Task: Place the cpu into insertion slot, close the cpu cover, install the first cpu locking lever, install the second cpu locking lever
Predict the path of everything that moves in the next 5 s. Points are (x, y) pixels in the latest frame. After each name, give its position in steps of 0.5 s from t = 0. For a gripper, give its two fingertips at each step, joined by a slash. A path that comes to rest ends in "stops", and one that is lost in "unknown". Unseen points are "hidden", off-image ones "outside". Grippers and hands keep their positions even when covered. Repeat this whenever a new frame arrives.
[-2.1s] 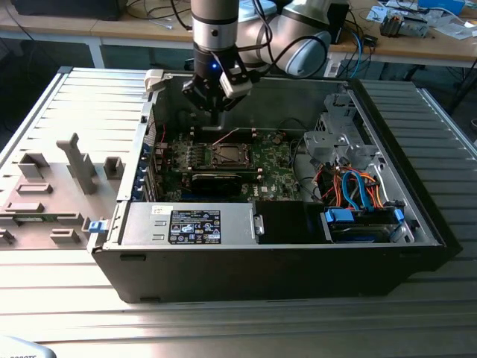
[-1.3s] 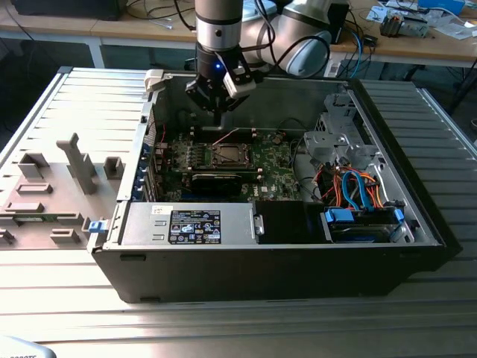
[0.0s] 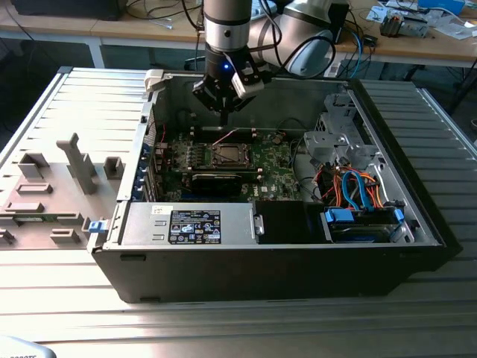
gripper: (224, 124)/(224, 124) (224, 125)/(224, 125) (224, 125)/(224, 125) (224, 126)/(224, 126) (224, 127)/(224, 127) (224, 127)/(224, 127) (224, 129)/(223, 129) (223, 130)/(223, 130) (223, 132)/(223, 132) stops

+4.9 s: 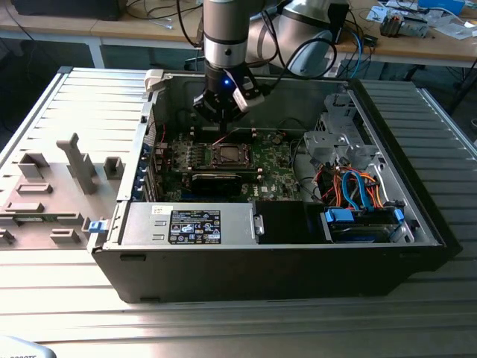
gripper: (223, 134)/(223, 134) (223, 136)/(223, 136) (222, 136)/(221, 136) (222, 138)/(222, 138) (224, 142)/(223, 142) (226, 144)/(226, 144) (228, 146)/(228, 146) (231, 147)/(230, 147) (233, 147)/(233, 147) (236, 146)/(235, 146) (239, 146)/(239, 146)

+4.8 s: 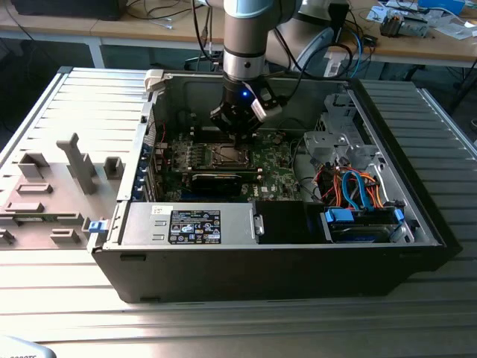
gripper: (238, 146)/(237, 146) (242, 146)/(242, 146) (243, 141)/(243, 141) (243, 138)/(243, 138) (244, 131)/(244, 131) (241, 127)/(241, 127) (232, 127)/(232, 127) (223, 138)/(222, 138) (228, 140)/(227, 140) (229, 141)/(229, 141) (230, 143)/(230, 143)

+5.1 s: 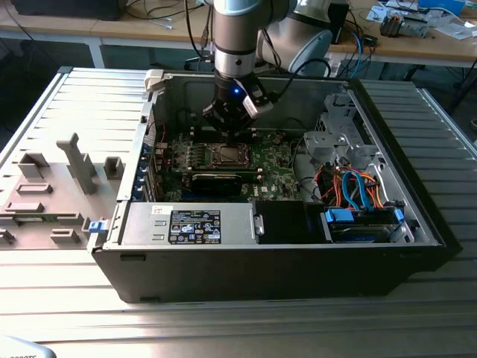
gripper: (231, 144)/(230, 144) (232, 144)/(232, 144) (235, 144)/(235, 144) (236, 144)/(236, 144) (237, 143)/(237, 143) (237, 141)/(237, 141) (237, 139)/(237, 139) (238, 146)/(238, 146) (238, 152)/(238, 152) (239, 154)/(238, 154) (239, 149)/(239, 149)

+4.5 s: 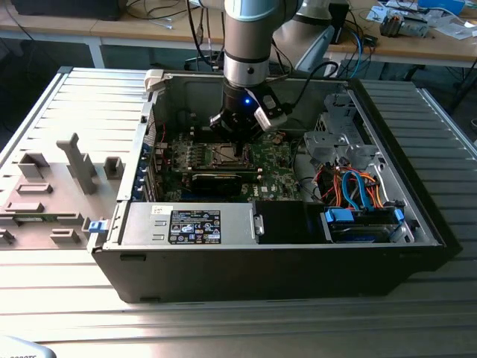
gripper: (239, 154)/(238, 154) (239, 149)/(239, 149) (239, 149)/(239, 149) (239, 149)/(239, 149) (239, 150)/(239, 150) (240, 153)/(239, 153) (240, 157)/(240, 157) (240, 159)/(240, 159) (238, 161)/(237, 161) (234, 161)/(233, 161) (230, 164)/(230, 164)

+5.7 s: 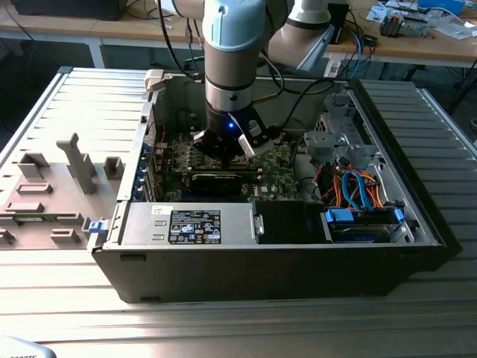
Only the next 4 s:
gripper: (226, 166)/(226, 166) (222, 166)/(222, 166) (216, 166)/(216, 166) (211, 164)/(211, 164) (211, 164)/(211, 164) (211, 165)/(211, 165) (211, 162)/(211, 162) (216, 160)/(216, 160) (225, 157)/(224, 157)

